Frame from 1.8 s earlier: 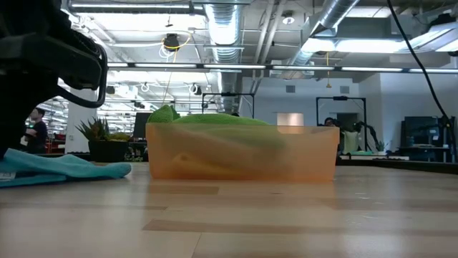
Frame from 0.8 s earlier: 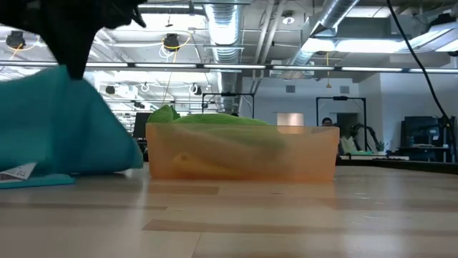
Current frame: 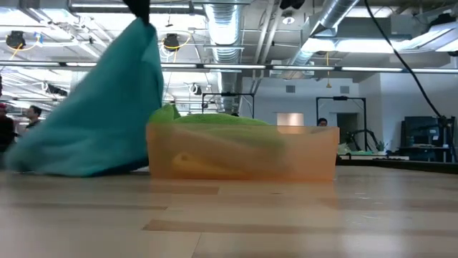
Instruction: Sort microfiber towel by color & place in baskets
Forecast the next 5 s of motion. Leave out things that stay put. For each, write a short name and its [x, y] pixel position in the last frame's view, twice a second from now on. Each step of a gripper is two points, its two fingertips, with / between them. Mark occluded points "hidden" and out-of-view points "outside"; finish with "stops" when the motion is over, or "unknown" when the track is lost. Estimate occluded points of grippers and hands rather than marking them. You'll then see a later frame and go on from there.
teal microfiber towel: [103, 122] [134, 113] [163, 107] [167, 113] [164, 119] [158, 127] [153, 132] stops
robot's left gripper: [146, 26]/[146, 26] [160, 22]/[160, 22] [168, 26]/[168, 26] [167, 47]/[167, 47] [172, 69]/[172, 69] [175, 70]/[175, 69] [169, 84]/[173, 83] [155, 114]/[161, 113] [145, 137]/[147, 136] [148, 151]/[148, 150] [151, 152]/[152, 150]
robot's right gripper: outside/[282, 9] outside/[244, 4] outside outside/[269, 6] [282, 3]/[277, 10] [285, 4]/[279, 11] [287, 14]/[283, 20] [288, 18]/[285, 24] [282, 17]/[281, 23] stops

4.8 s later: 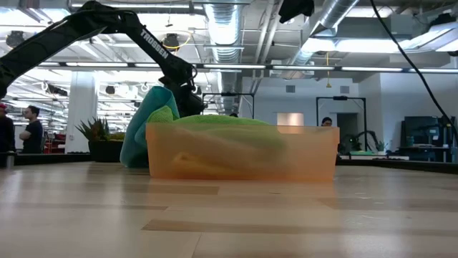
teal microfiber towel: [153, 132] [153, 132] [153, 132] [159, 133] [165, 134] [170, 135] [180, 125] [182, 125] [183, 125] [188, 124] [193, 119]
robot's left gripper: [151, 152]/[151, 149] [146, 150]/[148, 148] [148, 151]/[150, 148] [134, 159]/[134, 157] [152, 137]/[152, 137] [176, 85]/[176, 85] [184, 62]/[184, 62] [185, 61]/[185, 61] stops
robot's right gripper: [280, 16]/[281, 23] [280, 16]/[281, 23] [280, 16]/[281, 23] [280, 16]/[281, 23] [280, 16]/[281, 23] [270, 20]/[271, 27] [232, 47]/[234, 50] [199, 62]/[201, 63] [194, 57]/[196, 58] [188, 62]/[189, 64] [198, 75]/[198, 77]

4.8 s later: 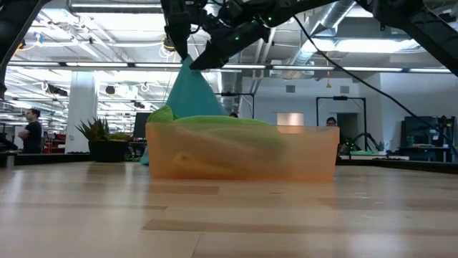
teal microfiber towel: [190, 123] [196, 112] [199, 110] [202, 110] [212, 108] [220, 107] [221, 111] [221, 117] [221, 120] [222, 124] [223, 131]
robot's left gripper: [186, 61]/[186, 61] [190, 43]/[190, 43] [185, 43]/[185, 43] [184, 43]/[184, 43] [179, 46]/[179, 46] [177, 61]/[177, 61] [187, 62]/[187, 62] [181, 64]/[181, 64] [176, 84]/[176, 84] [170, 94]/[170, 94] [164, 106]/[164, 106]
robot's right gripper: [191, 68]/[191, 69] [205, 81]/[204, 84] [210, 92]/[209, 95] [218, 105]/[217, 106] [239, 93]/[239, 93] [270, 70]/[270, 70] [273, 73]/[273, 73] [276, 75]/[276, 75] [286, 91]/[286, 91] [298, 104]/[298, 104] [303, 119]/[303, 119]

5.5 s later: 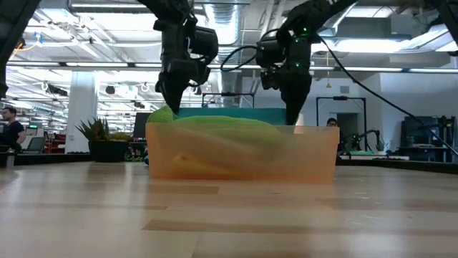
teal microfiber towel: [223, 139] [223, 144] [222, 150] [221, 153] [220, 156] [220, 156] [219, 156] [217, 156] stops
robot's left gripper: [172, 115]/[172, 115] [177, 123]/[177, 123] [173, 130]/[175, 131] [155, 127]/[157, 126] [152, 151]/[154, 151] [157, 154]/[157, 154] [150, 142]/[150, 142] [154, 143]/[154, 144] [149, 141]/[151, 143] [141, 120]/[143, 118] [147, 146]/[143, 147]
robot's right gripper: [292, 124]/[292, 124] [292, 133]/[293, 133] [290, 133]/[291, 133] [292, 120]/[294, 121] [291, 107]/[293, 109] [290, 106]/[292, 108] [289, 106]/[291, 108] [289, 106]/[291, 108] [285, 102]/[290, 107] stops

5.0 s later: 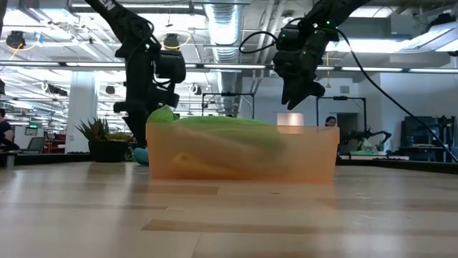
teal microfiber towel: [215, 156] [215, 156] [215, 156] [217, 152] [220, 143] [228, 140] [236, 143] [243, 145] hidden [259, 146] hidden
robot's left gripper: [147, 146]/[143, 147] [144, 155]/[139, 157] [142, 159]/[140, 161] [158, 137]/[158, 137] [197, 106]/[197, 106] [219, 85]/[219, 85] [235, 102]/[235, 102] [252, 117]/[252, 117] [271, 124]/[271, 124] [275, 122]/[273, 127] [280, 92]/[280, 96]
robot's right gripper: [283, 103]/[289, 109] [282, 103]/[288, 108] [282, 103]/[288, 108] [282, 103]/[288, 108] [286, 93]/[292, 98] [287, 85]/[293, 90] [287, 85]/[293, 90] [290, 84]/[296, 89] [299, 68]/[304, 74] [299, 68]/[304, 73] [304, 71]/[308, 76]

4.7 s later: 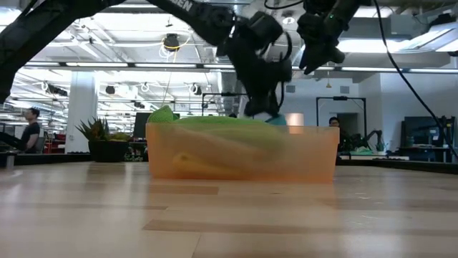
robot's left gripper: [278, 110]/[277, 115] [266, 96]/[266, 98] [225, 89]/[227, 88] [207, 74]/[209, 73] [205, 73]/[207, 72] stops
robot's right gripper: [300, 69]/[305, 74] [304, 71]/[308, 76] [284, 99]/[285, 104] [263, 140]/[262, 141] [267, 162]/[265, 161] [267, 162]/[266, 159] [266, 157]/[265, 153] [271, 148]/[272, 143] [267, 152]/[265, 150] stops

